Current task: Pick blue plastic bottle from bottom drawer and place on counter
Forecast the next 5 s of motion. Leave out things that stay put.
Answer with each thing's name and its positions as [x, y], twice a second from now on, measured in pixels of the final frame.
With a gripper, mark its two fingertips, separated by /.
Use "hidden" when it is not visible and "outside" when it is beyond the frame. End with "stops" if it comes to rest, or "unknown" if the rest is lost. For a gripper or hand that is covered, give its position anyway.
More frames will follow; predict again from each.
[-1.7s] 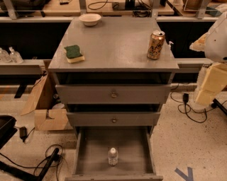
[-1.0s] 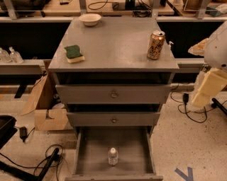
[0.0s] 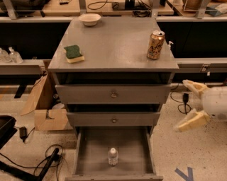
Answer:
robot gripper with yellow fingers: [183, 82]/[176, 129] [184, 85]/[177, 134] [184, 89]/[179, 140] [167, 105]/[160, 152] [149, 121]/[142, 164] [135, 134]/[127, 174] [129, 135]/[122, 172] [124, 133]/[118, 168] [120, 133]/[115, 166] [117, 135]/[113, 166] [115, 137]/[110, 167]

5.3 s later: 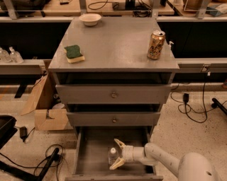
clear plastic bottle with white cap: [113, 157] [113, 157] [111, 157] [112, 151] [114, 146] [123, 130] [134, 110] [141, 96] [137, 90] [131, 64] [126, 30]
robot gripper with yellow fingers: [115, 139]/[110, 169] [110, 146]/[107, 165] [107, 149]/[106, 162] [108, 143]/[107, 156] [111, 136]/[110, 150] [121, 119]/[119, 133] [131, 99]/[128, 112] [139, 85]/[136, 97] [133, 78]/[130, 90] [127, 52]/[122, 63] [121, 19]/[116, 26]

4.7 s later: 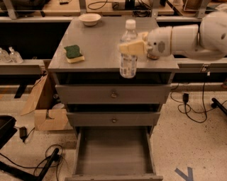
clear plastic bottle with white cap: [129, 50] [125, 21] [124, 7] [124, 3] [124, 4] [122, 6] [119, 8] [119, 10] [121, 15] [122, 20] [120, 22]
robot gripper with yellow fingers: [124, 38]/[120, 48] [119, 10]/[114, 14] outside outside outside [119, 0]/[113, 0] [117, 0]/[109, 1] [118, 1]/[109, 4] [121, 5]/[113, 8] [122, 9]/[115, 11] [121, 11]/[113, 14]

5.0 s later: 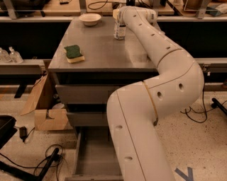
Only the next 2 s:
robot gripper with yellow fingers: [121, 11]/[113, 14] [121, 11]/[113, 14] [121, 11]/[113, 14] [122, 10]/[110, 14] [127, 8]/[103, 14]

